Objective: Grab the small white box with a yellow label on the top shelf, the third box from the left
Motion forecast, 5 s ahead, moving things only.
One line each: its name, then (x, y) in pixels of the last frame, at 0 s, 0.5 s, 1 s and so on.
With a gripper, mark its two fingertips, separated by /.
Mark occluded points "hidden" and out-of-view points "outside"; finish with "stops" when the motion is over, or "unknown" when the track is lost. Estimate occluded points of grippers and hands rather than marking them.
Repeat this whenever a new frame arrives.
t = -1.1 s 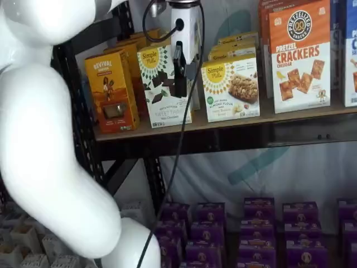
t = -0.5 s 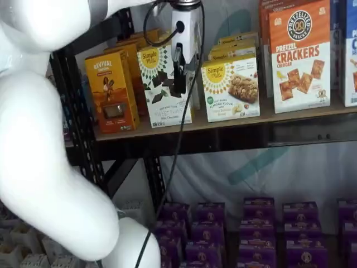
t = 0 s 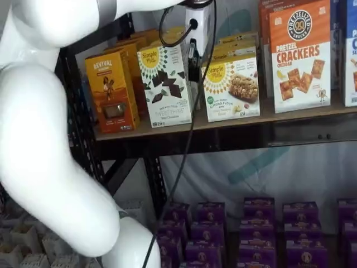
white and yellow almond flour bar box: (231, 88) (231, 88) (231, 88) (231, 88) (231, 88) (231, 88) (231, 88) (230, 88) (230, 89) (229, 89) (224, 92)
gripper: (193, 81)/(201, 56) (210, 83)/(215, 59) (212, 85)/(217, 67) (213, 87)/(218, 73) (213, 85)/(217, 71) (215, 84)/(220, 71) (214, 84)/(218, 74) (214, 84)/(217, 75) (214, 83)/(216, 76) (214, 83)/(215, 78) (211, 83)/(213, 78)

